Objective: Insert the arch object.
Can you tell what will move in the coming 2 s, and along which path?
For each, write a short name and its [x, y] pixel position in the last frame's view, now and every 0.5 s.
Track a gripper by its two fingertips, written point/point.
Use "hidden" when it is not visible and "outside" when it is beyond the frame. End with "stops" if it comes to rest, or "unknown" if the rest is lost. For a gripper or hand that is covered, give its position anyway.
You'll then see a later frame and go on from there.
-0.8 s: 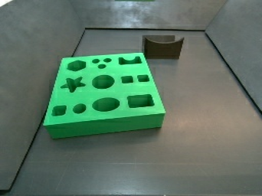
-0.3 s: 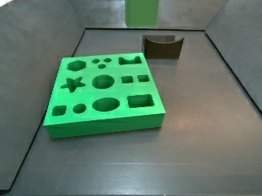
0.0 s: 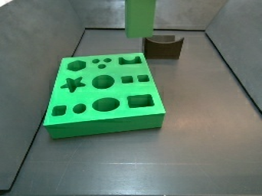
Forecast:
green arch block: [140, 17] [138, 33] [135, 42] [134, 50] [134, 57]
robot gripper: outside [124, 26]/[153, 25] [121, 36]/[149, 34] [121, 45]/[148, 43] [121, 53]/[148, 52]

